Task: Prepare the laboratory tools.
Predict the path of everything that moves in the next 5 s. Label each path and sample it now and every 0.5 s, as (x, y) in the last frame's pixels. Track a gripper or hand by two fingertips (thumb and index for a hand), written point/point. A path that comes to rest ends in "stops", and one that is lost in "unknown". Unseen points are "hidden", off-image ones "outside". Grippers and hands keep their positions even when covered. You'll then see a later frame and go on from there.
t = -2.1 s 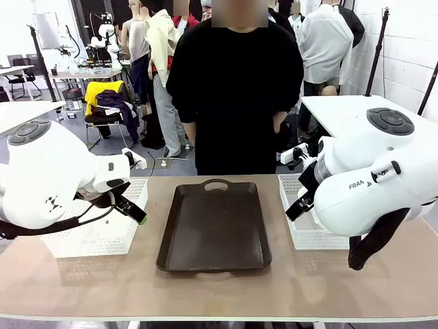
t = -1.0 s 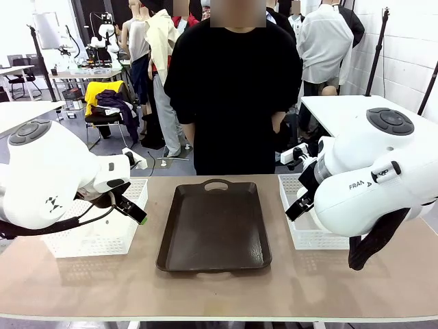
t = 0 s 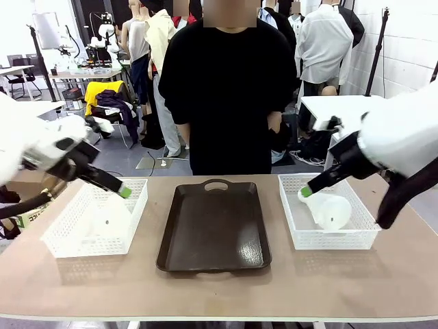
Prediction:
hand on the left: outside outside outside outside (199, 175)/(197, 183) (207, 181)/(204, 190) (209, 182)/(206, 191) (205, 181)/(202, 190) (198, 180)/(195, 189) stops
hand on the right: outside outside outside outside outside (293, 167)/(301, 173) (293, 150)/(303, 165) (285, 156)/(297, 174) (280, 157)/(293, 173) (280, 154)/(291, 173) (279, 153)/(291, 172)
robot's left gripper: (131, 196)/(112, 189) (100, 195)/(91, 187) (84, 198)/(77, 186) (72, 189)/(64, 177) stops
robot's right gripper: (323, 184)/(302, 194) (358, 177)/(342, 179) (389, 176)/(374, 178) (395, 173)/(382, 175) (392, 172)/(379, 175) (394, 174)/(381, 176) (395, 174)/(381, 177) (394, 174)/(381, 177) (395, 174)/(381, 177) (398, 160)/(383, 163) (367, 145)/(347, 147)

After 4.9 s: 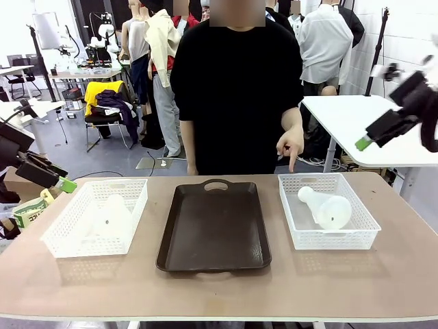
hand on the right: (279, 154)/(291, 172) (277, 152)/(289, 170) (275, 151)/(288, 168) (274, 156)/(286, 171) (276, 169)/(283, 179) (275, 177)/(278, 186) stops
robot's right gripper: (376, 145)/(357, 147) (335, 149)/(314, 156) (317, 175)/(297, 184) (316, 182)/(296, 192) (316, 189)/(296, 199) (319, 195)/(300, 204) (315, 200)/(304, 204) stops

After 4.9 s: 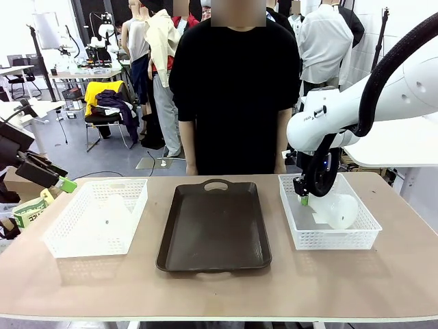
translucent plastic conical flask: (333, 208) (333, 208) (333, 206) (339, 196) (345, 186) (350, 184) (352, 186) (346, 183) (291, 158) (240, 159) (219, 165)
hand on the left: (196, 180)/(194, 189) (196, 181)/(193, 190) (195, 181)/(192, 190) (198, 166)/(197, 173) (200, 151)/(203, 156) (204, 155)/(204, 164) (208, 164)/(206, 179) (204, 161)/(201, 175) (195, 159)/(192, 166) (173, 137)/(163, 122) (160, 120)/(145, 93)
robot's right gripper: (315, 200)/(304, 204) (315, 200)/(304, 204) (315, 197)/(304, 202) (319, 182)/(307, 186) (326, 171)/(313, 174) (331, 171)/(316, 175) (332, 172)/(317, 176) (331, 171)/(316, 175) (273, 141)/(260, 145) (215, 148)/(203, 151) (201, 156)/(190, 159)

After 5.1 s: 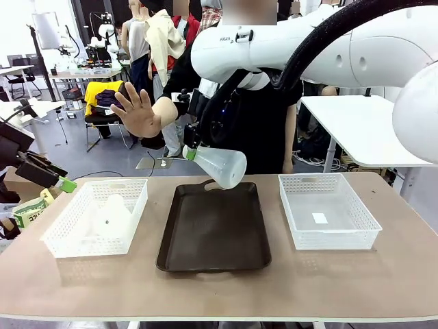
hand on the left: (159, 118)/(143, 90) (164, 119)/(146, 93) (164, 121)/(145, 97) (160, 134)/(147, 107) (147, 154)/(148, 128) (124, 159)/(141, 167) (132, 161)/(150, 168) (150, 165)/(150, 153) (161, 167)/(145, 154) (165, 164)/(147, 161) (167, 159)/(156, 164)
hand on the right: (284, 175)/(287, 184) (276, 175)/(279, 184) (273, 175)/(276, 184) (272, 174)/(275, 183) (274, 175)/(277, 184) (275, 175)/(277, 184) (276, 175)/(279, 184) (281, 175)/(284, 184) (283, 176)/(286, 185) (279, 176)/(282, 185) (273, 176)/(275, 185)

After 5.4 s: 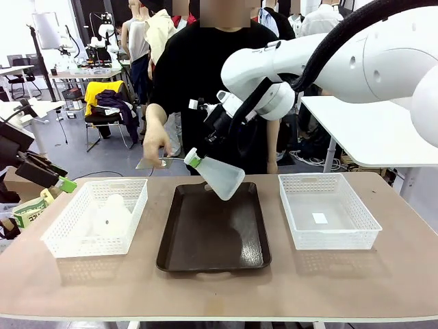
translucent plastic conical flask: (218, 174) (209, 172) (201, 169) (203, 167) (203, 173) (203, 181) (203, 183) (202, 186) stops
hand on the left: (169, 155)/(162, 167) (176, 167)/(171, 169) (180, 173)/(178, 178) outside outside outside outside outside outside outside outside
hand on the right: (268, 176)/(270, 185) (261, 178)/(264, 186) (258, 167)/(257, 175) outside outside outside outside outside outside outside outside
robot's right gripper: (196, 163)/(191, 166) (189, 157)/(188, 161) (184, 150)/(186, 157) (187, 147)/(189, 153) (187, 154)/(190, 161) (194, 159)/(198, 168) (195, 162)/(199, 171) (193, 165)/(197, 174) (193, 168)/(197, 175) (193, 166)/(199, 178) (195, 165)/(202, 179)

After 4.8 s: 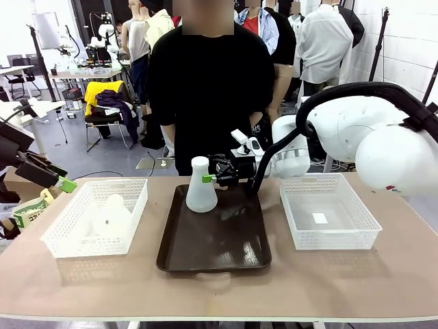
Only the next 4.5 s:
translucent plastic conical flask: (201, 187) (202, 187) (203, 188) (206, 186) (214, 180) (224, 186) (225, 191) stops
hand on the left: outside outside outside outside outside outside outside outside (183, 158)/(177, 165) (150, 147)/(143, 150)
hand on the right: outside outside outside outside outside outside outside outside (265, 175)/(266, 183) (275, 176)/(277, 185)
robot's right gripper: (195, 165)/(202, 179) (197, 165)/(203, 179) (197, 166)/(203, 179) (197, 166)/(203, 179) (206, 159)/(211, 171) (216, 171)/(220, 177) (219, 172)/(222, 178) (234, 171)/(233, 178) (271, 172)/(261, 179) (313, 165)/(296, 172)

